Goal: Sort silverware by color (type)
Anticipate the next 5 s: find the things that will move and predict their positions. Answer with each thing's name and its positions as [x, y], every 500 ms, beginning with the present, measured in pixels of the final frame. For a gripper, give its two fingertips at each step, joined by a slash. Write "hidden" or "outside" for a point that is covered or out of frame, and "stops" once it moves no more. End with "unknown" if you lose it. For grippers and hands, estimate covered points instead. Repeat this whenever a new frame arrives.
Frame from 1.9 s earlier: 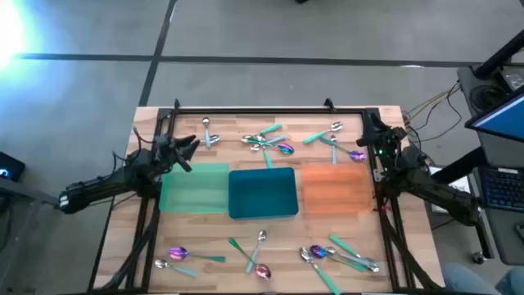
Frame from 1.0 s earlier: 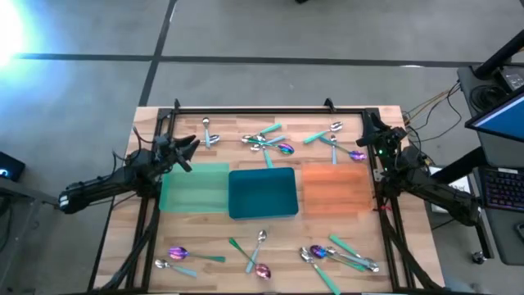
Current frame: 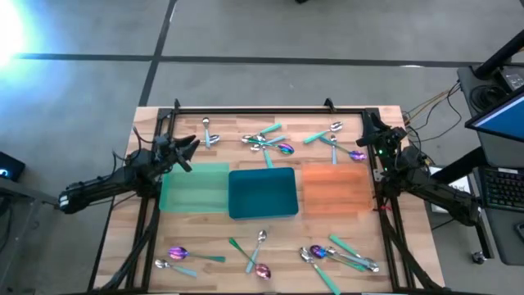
robot's right gripper: [359, 116]/[366, 115] [359, 116]/[366, 115] [359, 116]/[366, 115] [359, 116]/[366, 115] [359, 116]/[366, 115] [360, 116]/[365, 115] [357, 114]/[362, 112] [340, 113]/[348, 110] [334, 126]/[342, 120] [326, 134]/[331, 126] [319, 139]/[320, 131]

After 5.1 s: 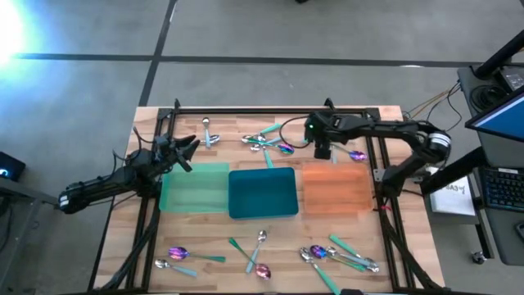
silver spoon with mint green handle: hidden hidden [323, 133] [318, 134] [314, 135] stops
robot's right gripper: [317, 139]/[318, 130] [310, 143]/[311, 135] [312, 146]/[312, 139] [308, 134]/[308, 133] [306, 132]/[306, 132] [303, 136]/[304, 136] [310, 135]/[311, 133] [308, 137]/[310, 133] [306, 135]/[307, 131] [308, 135]/[310, 133] [311, 138]/[312, 135]

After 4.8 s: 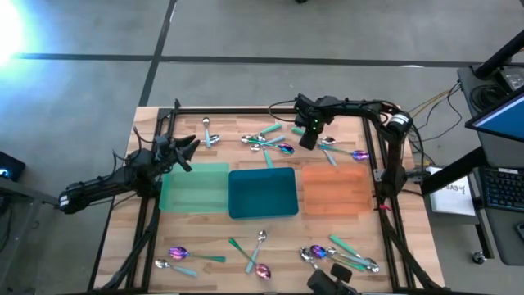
silver spoon with mint green handle: [314, 135] [313, 135] [316, 130] [327, 147] [338, 165] [337, 169] [335, 173] stops
robot's left gripper: [197, 137]/[200, 141] [197, 137]/[200, 141] [197, 137]/[200, 141] [197, 137]/[200, 141] [197, 137]/[200, 141] [196, 136]/[199, 140] [201, 140]/[204, 143] [197, 141]/[202, 144] [192, 137]/[199, 138] [198, 133]/[204, 134] [205, 133]/[211, 134]
robot's right gripper: [310, 138]/[312, 134] [310, 136]/[311, 135] [313, 132]/[313, 131] [315, 155]/[316, 154] [332, 173]/[333, 172] [337, 183]/[337, 182] [332, 181]/[335, 175] [329, 177]/[332, 171] [328, 172]/[330, 165] [324, 168]/[326, 161] [321, 164]/[322, 158]

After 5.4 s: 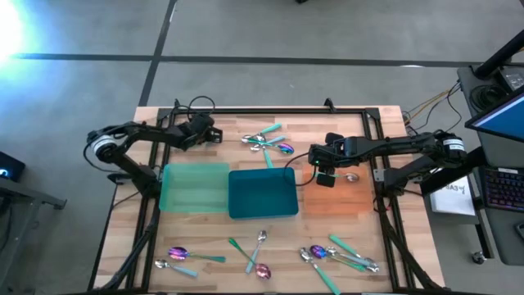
small spoon with light blue handle: [207, 133] [212, 133] [212, 133] [211, 133] [211, 133] [213, 130] [217, 127] [223, 126] [242, 137] [257, 146] [264, 148]
robot's left gripper: [207, 132]/[208, 132] [211, 130]/[212, 130] [214, 127]/[214, 127] [213, 135]/[216, 136] [211, 128]/[216, 130] [207, 133]/[212, 133] [212, 131]/[213, 131] [231, 128]/[231, 129] [256, 136]/[256, 137] [257, 147]/[257, 148] [266, 149]/[266, 150]
robot's right gripper: [321, 164]/[322, 158] [321, 164]/[322, 158] [321, 164]/[322, 158] [321, 164]/[322, 158] [321, 165]/[322, 158] [321, 165]/[322, 158] [321, 164]/[322, 159] [313, 160]/[315, 154] [275, 151]/[277, 145] [269, 150]/[270, 144] [269, 152]/[270, 142]

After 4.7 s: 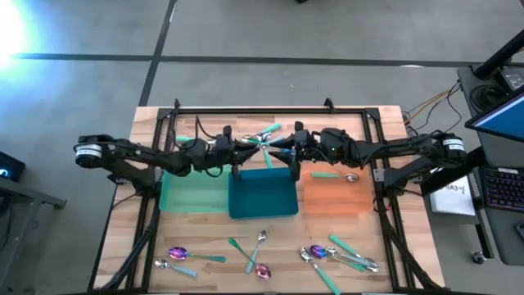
small spoon with light blue handle: [259, 146] [268, 149] [270, 148] [271, 147] [278, 152] [277, 179] [276, 184] [275, 189] stops
robot's left gripper: [260, 147]/[260, 148] [270, 150]/[270, 151] [272, 150]/[272, 151] [271, 146]/[273, 154] [250, 150]/[252, 157] [221, 155]/[224, 161] [213, 176]/[215, 181] [213, 176]/[215, 181] [234, 159]/[236, 165] [245, 141]/[247, 148] [251, 137]/[252, 143]
robot's right gripper: [269, 151]/[270, 144] [269, 151]/[270, 142] [269, 147]/[269, 146] [270, 143]/[270, 143] [276, 153]/[276, 153] [273, 177]/[273, 177] [274, 190]/[274, 190] [269, 190]/[270, 186] [281, 170]/[282, 163] [292, 154]/[293, 148] [291, 152]/[293, 147]

